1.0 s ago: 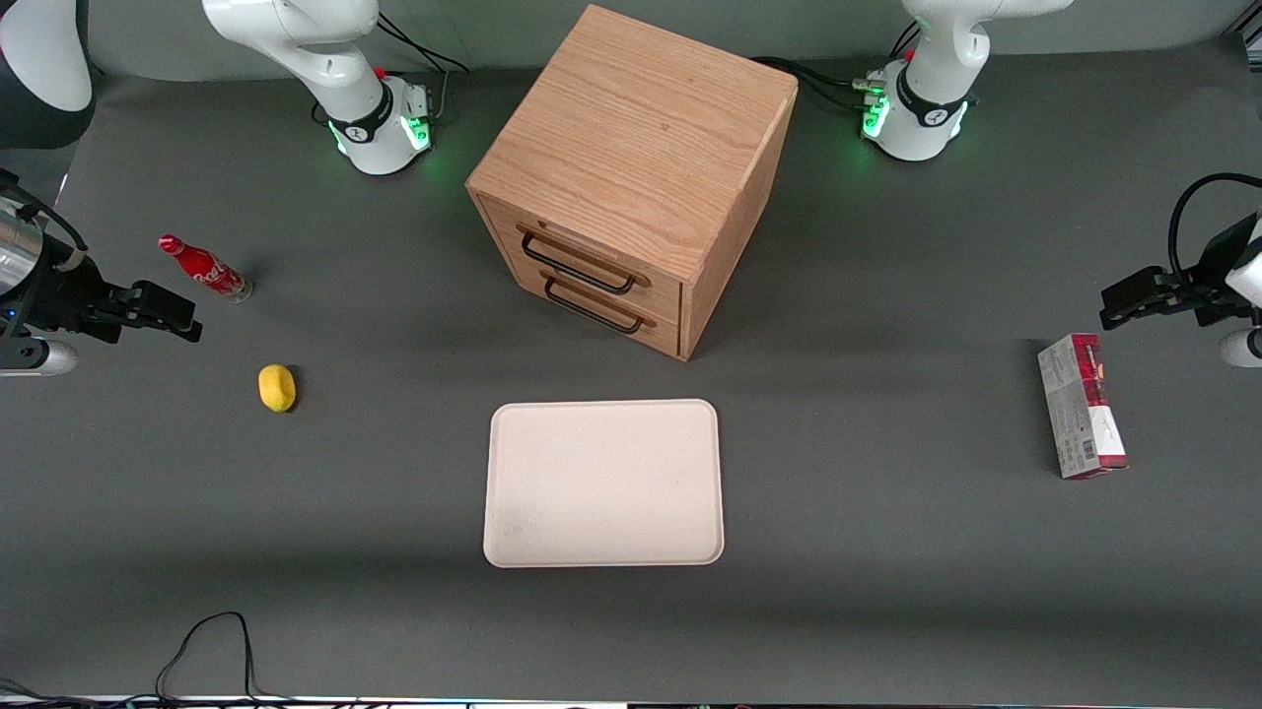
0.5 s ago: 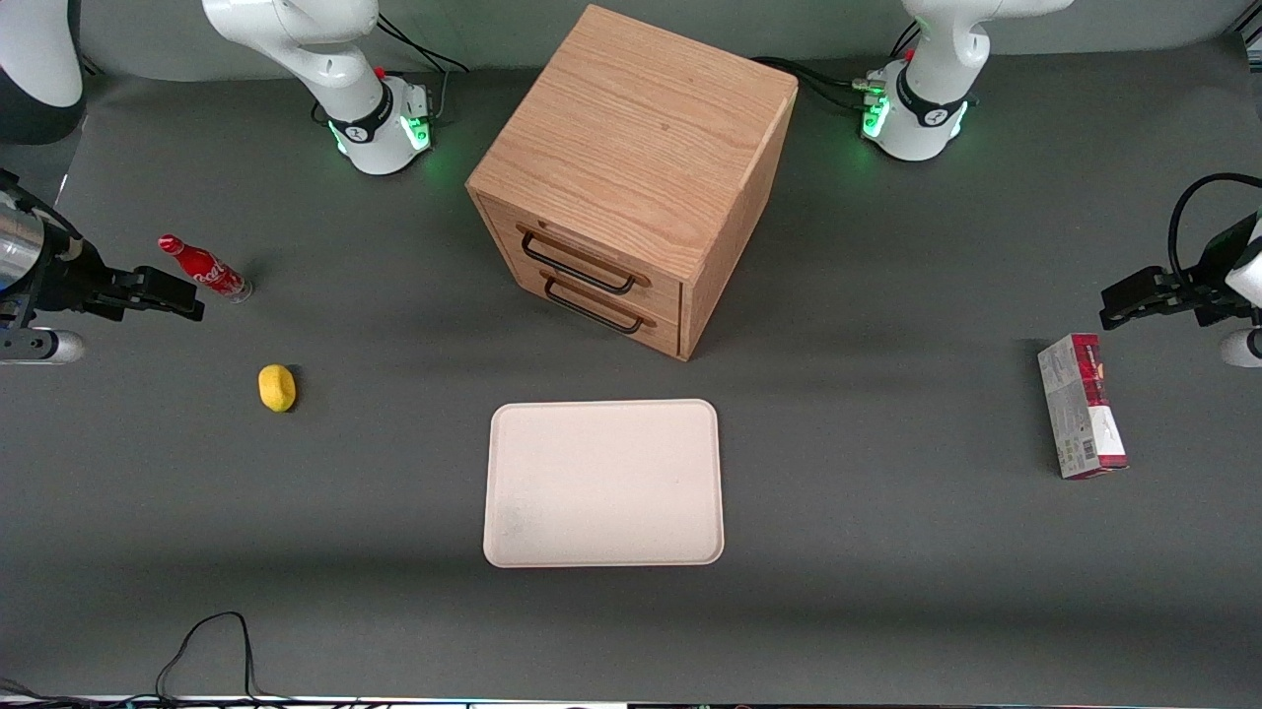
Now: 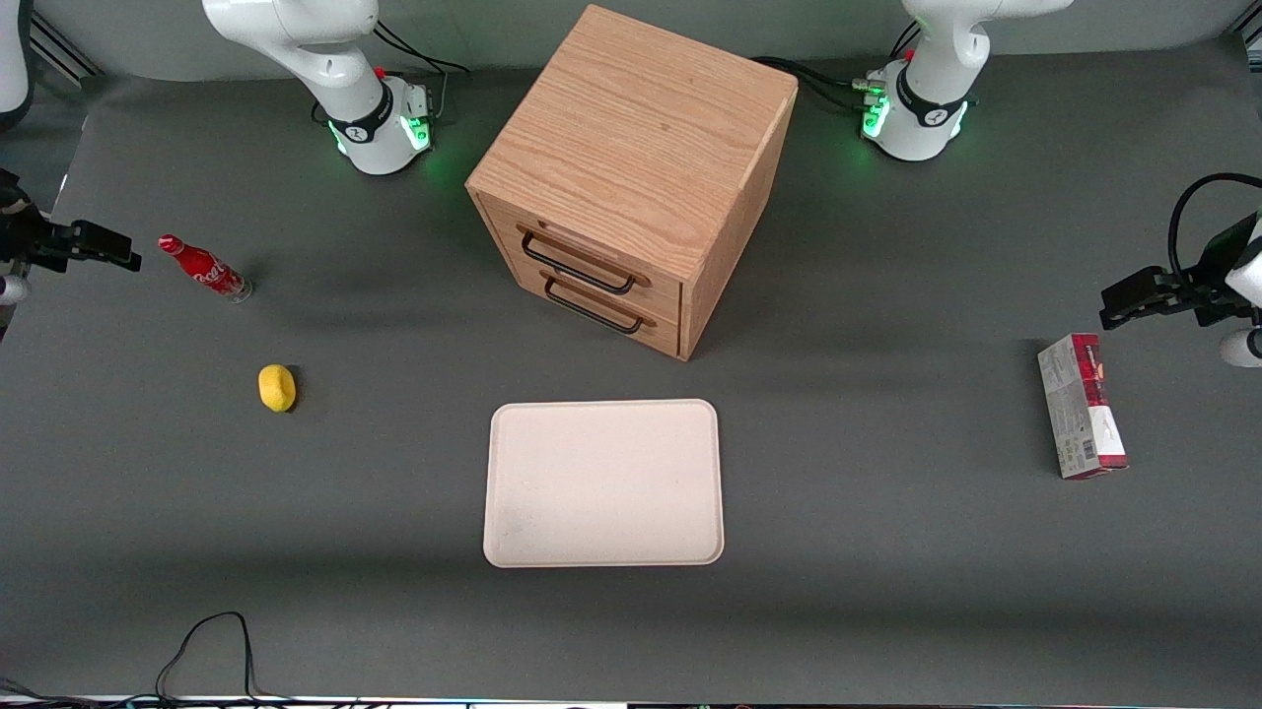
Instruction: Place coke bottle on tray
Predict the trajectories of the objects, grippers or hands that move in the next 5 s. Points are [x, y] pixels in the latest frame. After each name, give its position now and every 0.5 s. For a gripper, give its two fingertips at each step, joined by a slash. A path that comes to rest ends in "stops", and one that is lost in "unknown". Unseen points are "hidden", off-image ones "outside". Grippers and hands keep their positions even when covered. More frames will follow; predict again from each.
red coke bottle: [207, 270] [207, 270] [207, 270] [207, 270] [210, 273] [204, 288] [254, 332] [304, 376] [370, 423] [442, 471] [511, 516]
gripper: [70, 267]/[138, 265] [114, 247]/[167, 241] [153, 250]/[201, 245] [171, 253]/[204, 250] [179, 254]/[196, 252] [164, 270]/[184, 267] [146, 318]/[171, 312] [227, 356]/[255, 347] [392, 436]/[417, 427] [465, 496]/[487, 487] [485, 505]/[506, 496]

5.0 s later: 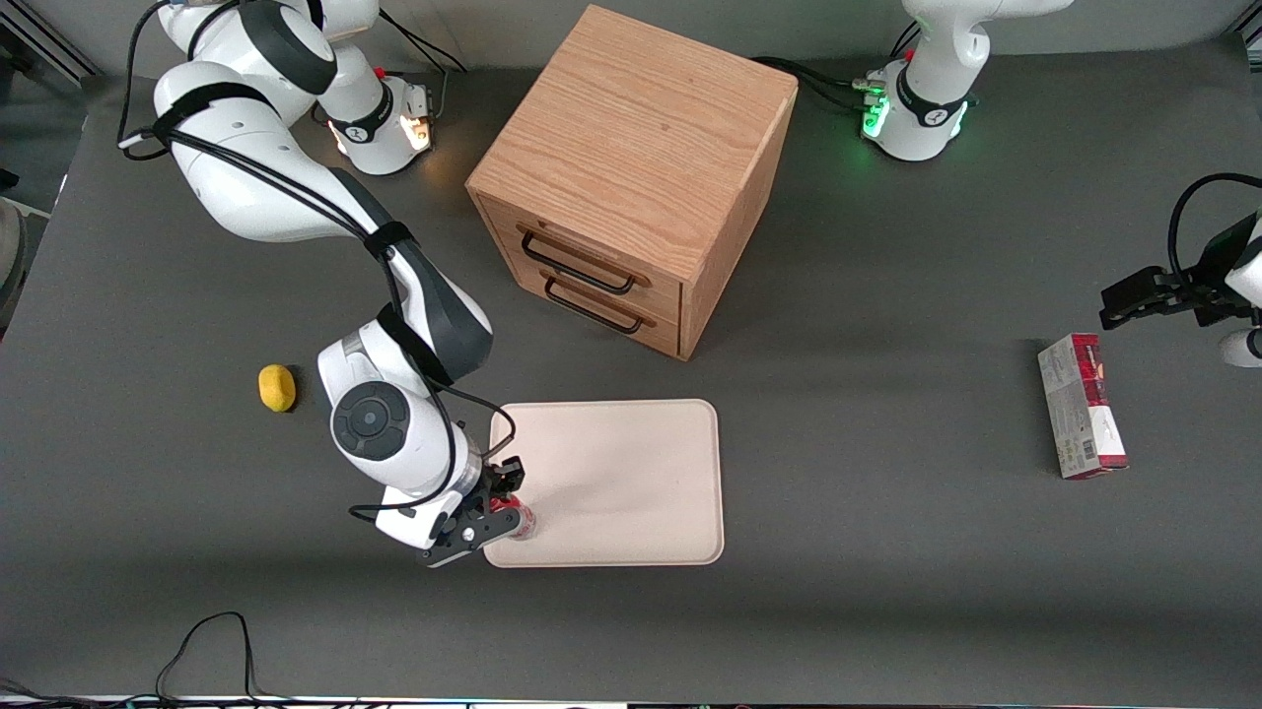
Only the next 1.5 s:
gripper: [484, 506]/[505, 497] [468, 515]/[523, 493] [393, 483]/[458, 467] [246, 328]/[311, 330]

